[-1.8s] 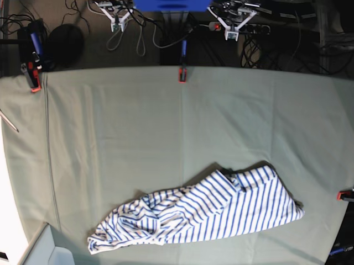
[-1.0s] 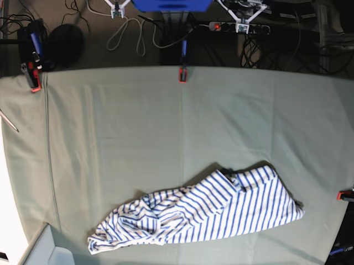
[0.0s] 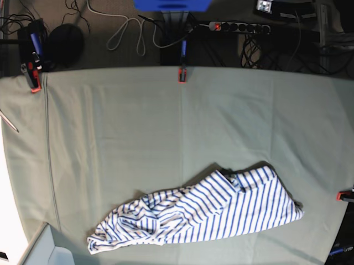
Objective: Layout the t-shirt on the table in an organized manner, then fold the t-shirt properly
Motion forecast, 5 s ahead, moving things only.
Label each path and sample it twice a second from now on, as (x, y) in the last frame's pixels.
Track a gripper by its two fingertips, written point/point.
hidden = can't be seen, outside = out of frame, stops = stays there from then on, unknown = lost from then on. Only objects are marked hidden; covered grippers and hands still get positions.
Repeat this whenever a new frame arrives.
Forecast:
blue and white striped t-shirt: (206, 211) (206, 211) (206, 211) (206, 211) (206, 211) (206, 211) (206, 211) (205, 208) (226, 166) (235, 149) (235, 149)
robot's left gripper: outside (279, 21)/(279, 21) (331, 92)/(331, 92) (319, 142)/(318, 142) (320, 152)/(307, 161) (304, 161)/(291, 171) (275, 173)/(261, 180) (264, 162)/(262, 162) (311, 98)/(310, 99) (316, 90)/(310, 97) (323, 103)/(310, 114)
robot's right gripper: outside outside (88, 48)/(86, 48) (103, 107)/(92, 107) (104, 136)/(93, 135) (127, 144)/(116, 145) (121, 141)/(110, 141) (111, 143)/(99, 144) (124, 146)/(113, 148) (192, 142)/(173, 152) (225, 128)/(208, 142)

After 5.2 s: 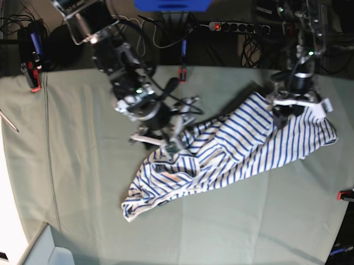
blue and white striped t-shirt: (235, 149) (235, 149) (230, 151) (214, 148) (193, 133) (189, 130) (189, 130) (189, 130) (189, 130) (189, 130) (197, 142)
robot's left gripper: (297, 113)/(283, 124) (265, 124)/(264, 124) (197, 171)/(196, 171) (86, 116)/(85, 115) (109, 109)/(91, 87) (199, 128)/(170, 117) (289, 105)/(264, 107) (323, 141)/(304, 155) (297, 134)/(278, 146) (290, 149)/(289, 150) (325, 227)/(324, 227)
robot's right gripper: (195, 132)/(177, 144) (159, 130)/(140, 138) (115, 136)/(96, 139) (50, 114)/(33, 111) (54, 113)/(37, 109) (57, 114)/(40, 110) (77, 117)/(58, 115) (83, 117)/(64, 116) (82, 117)/(63, 116) (82, 120)/(63, 119) (82, 120)/(63, 119)

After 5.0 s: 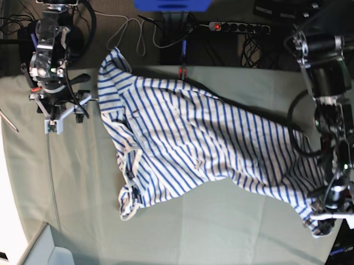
blue and white striped t-shirt: (197, 142) (196, 150) (197, 153) (196, 152) (196, 152) (186, 155) (180, 156) (178, 156) (176, 156) (178, 155) (180, 154)
robot's left gripper: (325, 227)/(324, 227) (323, 254)/(323, 255) outside (310, 174)/(293, 186) (288, 160)/(273, 172) (276, 188)/(275, 188) (248, 208)/(247, 209) (235, 210)/(220, 216) (243, 197)/(227, 203) (245, 184)/(230, 190) (238, 185)/(237, 185)

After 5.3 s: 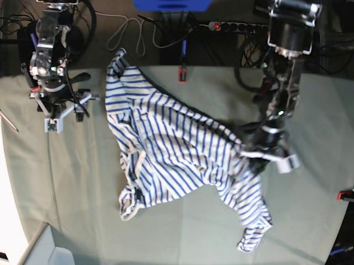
blue and white striped t-shirt: (181, 154) (214, 141) (218, 140) (219, 140) (220, 140) (221, 139) (220, 139) (217, 143) (215, 146) stops
robot's left gripper: (254, 172)/(253, 173) (310, 124)/(309, 125) (316, 117)/(316, 118) (317, 117)/(316, 118) (315, 112)/(314, 113) (315, 112)/(314, 112) (311, 110)/(310, 111) (322, 100)/(310, 113) (328, 115)/(318, 129) (314, 119)/(307, 129) (307, 132)/(307, 132)
robot's right gripper: (82, 119)/(64, 117) (83, 116)/(64, 115) (115, 99)/(93, 105) (141, 80)/(119, 87) (158, 76)/(135, 85) (166, 71)/(146, 80) (143, 77)/(141, 77) (123, 91)/(121, 92) (114, 98)/(112, 99) (114, 95)/(112, 95) (114, 95)/(112, 95)

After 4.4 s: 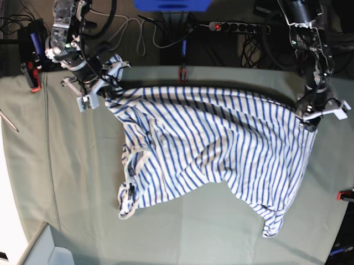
blue and white striped t-shirt: (215, 146) (215, 146) (213, 146) (212, 146) (213, 146) (213, 147) (213, 147) (214, 146) (216, 145) (219, 145) (225, 138)
robot's left gripper: (319, 116)/(311, 129) (306, 129)/(305, 129) (301, 151)/(301, 151) (293, 141)/(280, 153) (314, 122)/(304, 136) (316, 115)/(306, 129) (312, 112)/(302, 125) (306, 119)/(305, 121) (306, 119)/(306, 119) (341, 99)/(340, 100) outside
robot's right gripper: (114, 95)/(112, 95) (114, 95)/(112, 95) (114, 96)/(112, 96) (114, 96)/(112, 97) (114, 98)/(112, 98) (114, 100)/(112, 100) (114, 102)/(112, 102) (114, 102)/(112, 102) (114, 101)/(112, 102) (111, 105)/(109, 105) (136, 78)/(134, 79)

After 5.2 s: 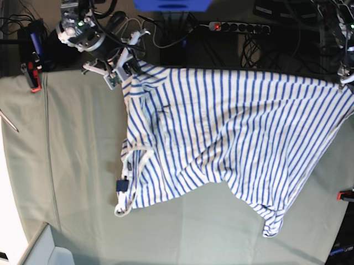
blue and white striped t-shirt: (228, 134) (227, 134) (227, 134) (228, 135) (228, 135) (227, 134) (220, 147) (207, 180) (194, 213) (180, 232) (196, 213)
robot's right gripper: (140, 70)/(138, 71) (129, 71)/(115, 77) (121, 79)/(107, 83) (139, 68)/(125, 72) (147, 62)/(134, 66) (144, 71)/(140, 72) (115, 89)/(114, 89) (47, 166)/(46, 167) outside outside outside

